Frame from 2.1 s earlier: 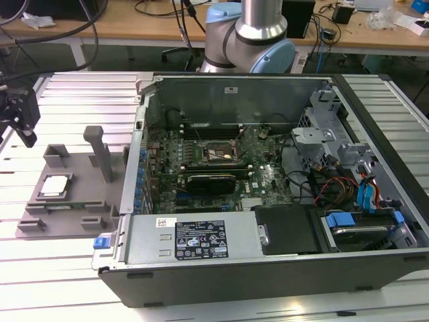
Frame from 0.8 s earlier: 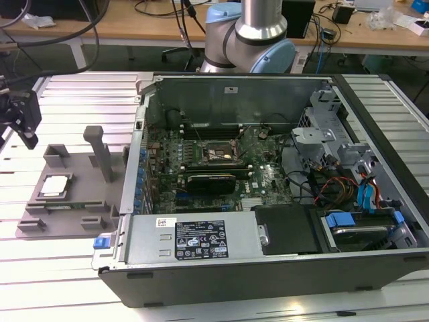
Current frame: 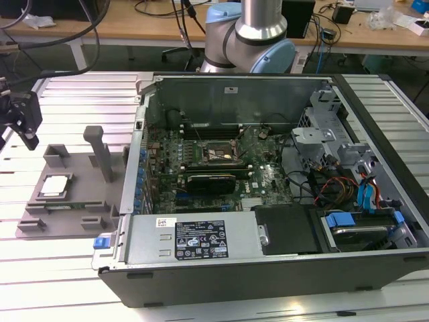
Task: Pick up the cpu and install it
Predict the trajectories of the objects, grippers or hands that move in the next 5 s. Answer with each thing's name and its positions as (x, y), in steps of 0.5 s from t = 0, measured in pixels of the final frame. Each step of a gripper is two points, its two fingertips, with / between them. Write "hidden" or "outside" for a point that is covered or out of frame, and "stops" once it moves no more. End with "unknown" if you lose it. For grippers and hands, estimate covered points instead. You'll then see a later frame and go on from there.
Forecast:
gripper: (36, 150)/(4, 150) (37, 151)/(5, 151) (37, 152)/(5, 152) (38, 152)/(6, 153) (39, 154)/(7, 154) (46, 161)/(16, 161) (50, 162)/(20, 164) (51, 163)/(21, 165) (52, 164)/(22, 165) stops

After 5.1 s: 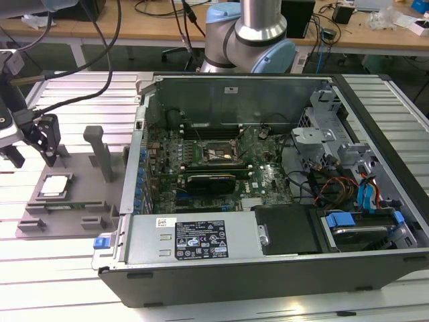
gripper: (54, 166)/(24, 167) (54, 167)/(25, 168) (55, 167)/(25, 169) (55, 168)/(26, 170) (56, 169)/(26, 171) (56, 170)/(27, 171) (57, 170)/(28, 172) (57, 171)/(28, 173) (59, 174)/(31, 175) (63, 178)/(35, 179) (65, 181)/(38, 183)

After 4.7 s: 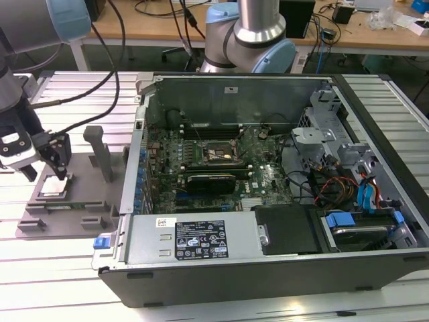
gripper: (64, 179)/(36, 181) (66, 182)/(39, 184) (68, 185)/(41, 186) (69, 186)/(43, 188) stops

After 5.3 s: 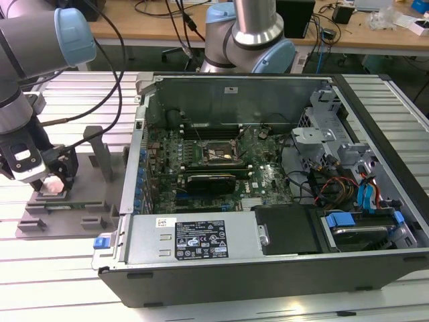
silver square CPU: (54, 184) (54, 184) (54, 184) (52, 183) (51, 181) (48, 178) (46, 175) (43, 172) (40, 169) (38, 166) (36, 163)
gripper: (71, 188)/(42, 190) (68, 189)/(45, 191) (68, 189)/(45, 191) (67, 187)/(44, 189) (66, 185)/(42, 187) (64, 183)/(40, 184) (62, 179)/(37, 180) (60, 176)/(35, 177) (58, 173)/(33, 174) (56, 169)/(30, 171) (54, 166)/(28, 168)

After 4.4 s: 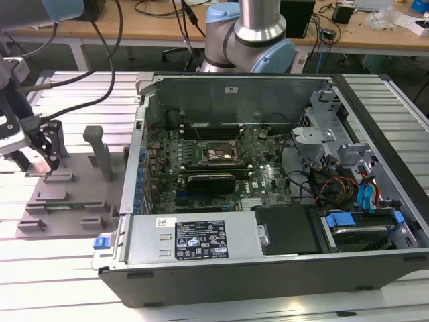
silver square CPU: (38, 166) (36, 164) (34, 161) (32, 157) (29, 154) (27, 150) (25, 146) (22, 143) (20, 140) (18, 136) (16, 132)
gripper: (56, 170)/(31, 171) (55, 167)/(29, 168) (53, 164)/(26, 165) (51, 161)/(24, 162) (48, 156)/(21, 157) (46, 153)/(19, 155) (44, 150)/(16, 151) (43, 147)/(14, 148) (41, 144)/(12, 146) (38, 140)/(8, 141) (36, 136)/(6, 137)

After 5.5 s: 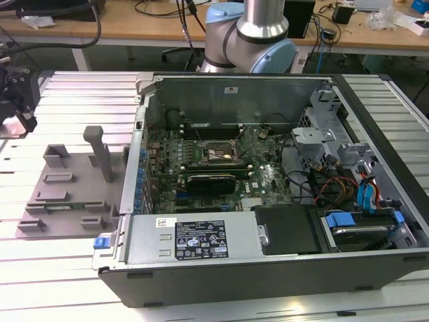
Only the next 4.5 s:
silver square CPU: (13, 128) (11, 124) (9, 120) (5, 113) (1, 107) hidden hidden hidden hidden hidden
gripper: (34, 133)/(3, 134) (32, 129)/(1, 130) (29, 125)/outside (27, 121)/outside (22, 114)/outside (19, 108)/outside (16, 104)/outside (12, 98)/outside (9, 93)/outside (5, 85)/outside

